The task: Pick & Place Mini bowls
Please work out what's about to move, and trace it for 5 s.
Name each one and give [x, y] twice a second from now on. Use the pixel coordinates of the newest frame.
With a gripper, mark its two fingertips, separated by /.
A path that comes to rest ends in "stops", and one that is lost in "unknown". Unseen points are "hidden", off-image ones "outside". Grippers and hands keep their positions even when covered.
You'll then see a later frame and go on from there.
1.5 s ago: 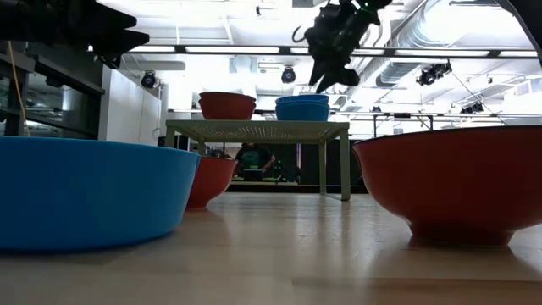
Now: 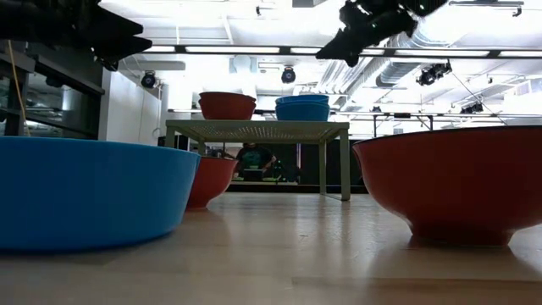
robot's right gripper: [315, 56]/[315, 56] [309, 80]/[309, 80] [307, 96]/[307, 96] [302, 79]/[302, 79] [280, 88]/[280, 88] [279, 103]/[279, 103] [291, 57]/[291, 57] [312, 23]/[312, 23] [319, 20]/[319, 20] [322, 22]/[322, 22] [328, 23]/[328, 25]

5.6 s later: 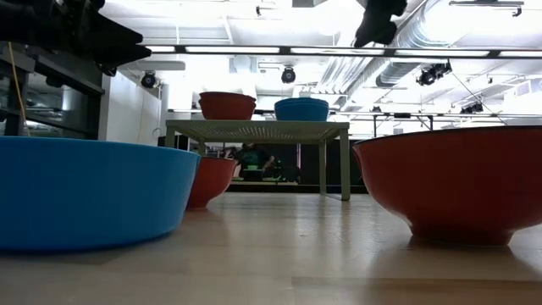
red bowl with patterned interior: [462, 182] [462, 182] [462, 182] [462, 182] [462, 182] [462, 182] [483, 172] [432, 133] [333, 76] [273, 28] [261, 22]
robot's left gripper: [150, 51]/[141, 38] [150, 51]/[141, 39] [149, 52]/[141, 40] [148, 49]/[137, 36] [145, 54]/[133, 41] [143, 51]/[129, 37] [143, 52]/[129, 38] [143, 52]/[129, 37] [153, 39]/[143, 23] [173, 36]/[173, 23] [203, 32]/[208, 21]
robot's right gripper: [357, 38]/[356, 45] [374, 25]/[374, 34] [404, 7]/[408, 18] [446, 27]/[452, 38] [487, 49]/[501, 57] outside [527, 198]/outside [488, 202]/[490, 203] [359, 117]/[359, 118] [290, 31]/[291, 31] [273, 20]/[273, 20]

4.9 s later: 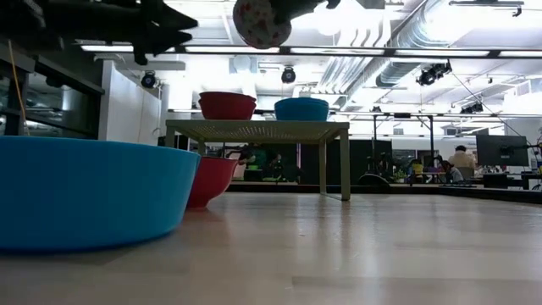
red bowl with patterned interior: [262, 21] [259, 25] [254, 30] [248, 36] [244, 40] [239, 42] [234, 41] [222, 44] [224, 63] [225, 72] [222, 83]
robot's left gripper: [194, 34]/[198, 23] [233, 21]/[242, 15] [230, 31]/[241, 28] [230, 36]/[237, 34] [229, 41]/[232, 40] [229, 44]/[231, 44] [224, 51]/[225, 51] [218, 52]/[219, 51] [222, 78]/[223, 76] [220, 83]/[221, 82] [212, 93]/[214, 92]
robot's right gripper: [276, 20]/[276, 20] [268, 21]/[269, 21] [260, 26]/[260, 26] [258, 25]/[258, 25] [256, 24]/[257, 24] [256, 23]/[263, 21] [294, 13]/[301, 10] [333, 39]/[339, 39] [346, 52]/[349, 53] stops

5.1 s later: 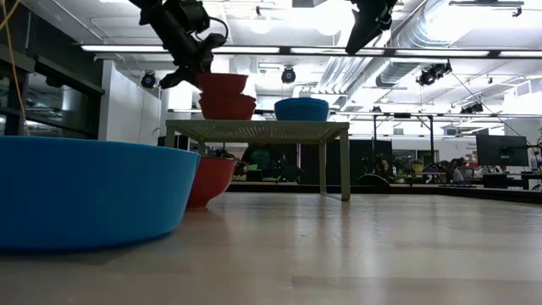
red bowl with patterned interior: [221, 86] [229, 97] stops
robot's left gripper: [212, 93]/[214, 92] [220, 103]/[222, 101] [219, 103]/[224, 100] [221, 93]/[229, 86] [223, 91]/[230, 85] [223, 70]/[224, 69] [225, 78]/[226, 78] [225, 86]/[226, 87] [224, 78]/[226, 79] [185, 68]/[187, 68] [142, 73]/[141, 72]
robot's right gripper: [347, 53]/[350, 55] [346, 53]/[349, 54] [347, 53]/[349, 55] [348, 54]/[350, 55] [348, 54]/[350, 55] [358, 62]/[361, 64] [362, 66]/[364, 68] [366, 70]/[368, 72] stops

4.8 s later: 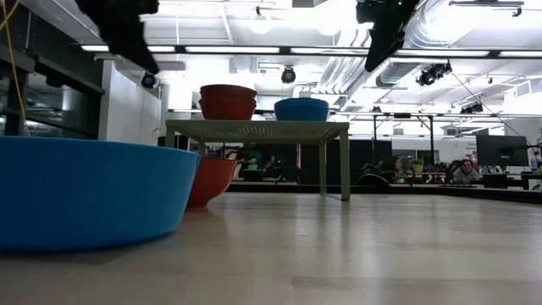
small blue bowl: hidden hidden hidden hidden hidden hidden hidden hidden hidden [84, 114] [151, 63]
robot's left gripper: [157, 71]/[157, 71] [121, 76]/[119, 74] [100, 100]/[89, 94] [90, 115]/[80, 108] [58, 141]/[48, 135] [50, 162]/[43, 161] [44, 176]/[36, 177] [41, 176]/[37, 176] [41, 175]/[40, 175] [77, 140]/[77, 140] [150, 58]/[150, 58]

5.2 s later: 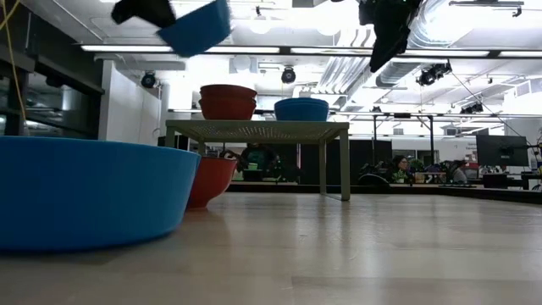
small blue bowl: [196, 29] [242, 38] [281, 50] [295, 73] [300, 85] [298, 90] [297, 97] [296, 103] stops
robot's left gripper: [182, 35]/[182, 35] [233, 46]/[233, 46] [265, 60]/[265, 60] [283, 74]/[283, 74] [283, 95]/[283, 95] [282, 95]/[282, 95] [279, 96]/[283, 94] [281, 82]/[286, 81] [285, 80]/[287, 79] [281, 92]/[282, 91] [281, 94]/[282, 93]
robot's right gripper: [371, 67]/[372, 72] [371, 67]/[372, 72] [379, 73]/[382, 76] [393, 77]/[396, 80] [393, 77]/[397, 80] [392, 77]/[396, 80] [392, 76]/[396, 80] [391, 75]/[394, 79] stops

